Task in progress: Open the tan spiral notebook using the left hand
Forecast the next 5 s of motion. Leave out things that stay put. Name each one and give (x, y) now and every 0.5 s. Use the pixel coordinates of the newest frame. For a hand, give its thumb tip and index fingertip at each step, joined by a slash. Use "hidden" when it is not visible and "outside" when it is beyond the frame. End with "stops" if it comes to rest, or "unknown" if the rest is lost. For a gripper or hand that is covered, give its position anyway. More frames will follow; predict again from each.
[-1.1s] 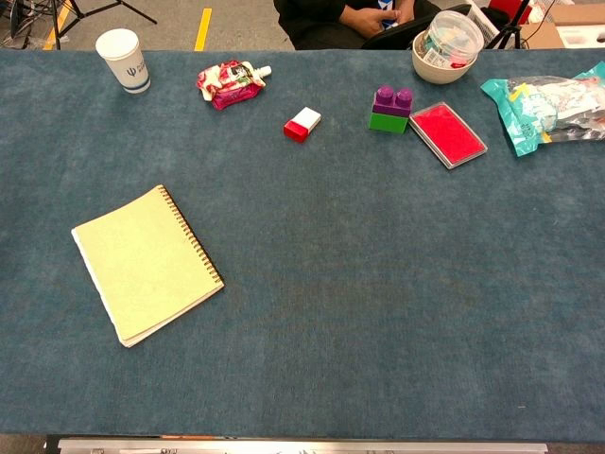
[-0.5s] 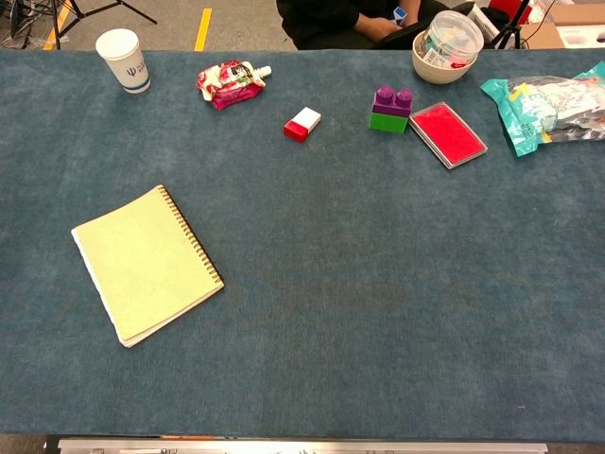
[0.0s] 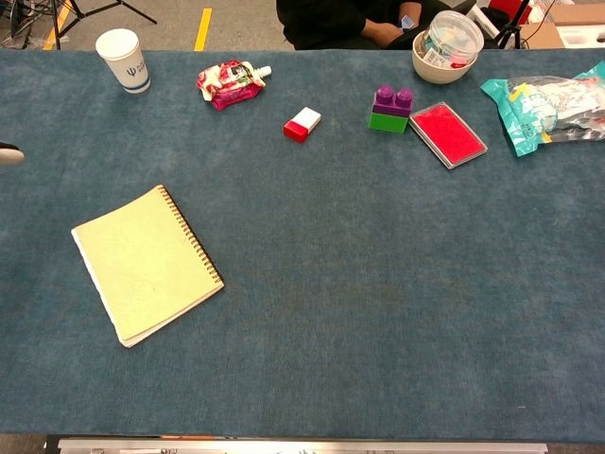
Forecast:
tan spiral notebook: (147, 263) (147, 263) (147, 263) (147, 263) (151, 262) (183, 253) (203, 249) (213, 248) (215, 248) (176, 258) (110, 266)
left robot hand: (0, 230)/(24, 156) (51, 261)/(99, 197) (82, 269)/(130, 210) (85, 275)/(132, 219) (96, 276)/(145, 220) (130, 267)/(169, 205) (154, 253)/(189, 191) (178, 232)/(208, 213) (183, 223)/(201, 222) (139, 236)/(154, 237) (87, 221)/(99, 229)

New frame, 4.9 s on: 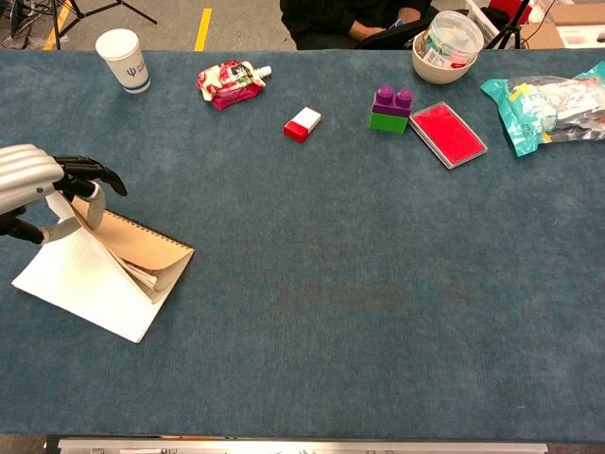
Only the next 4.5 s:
tan spiral notebook: (105, 266) (141, 270) (147, 261) (156, 256) (169, 258) (183, 262) stops
left robot hand: (80, 220)/(93, 228) (133, 227)/(141, 236) (181, 207)/(194, 214) (209, 198)/(223, 204) (231, 198)/(247, 201) (252, 202)/(281, 189) (259, 212)/(306, 180) (238, 185)/(282, 146) (165, 146)/(203, 96) (102, 142)/(135, 84)

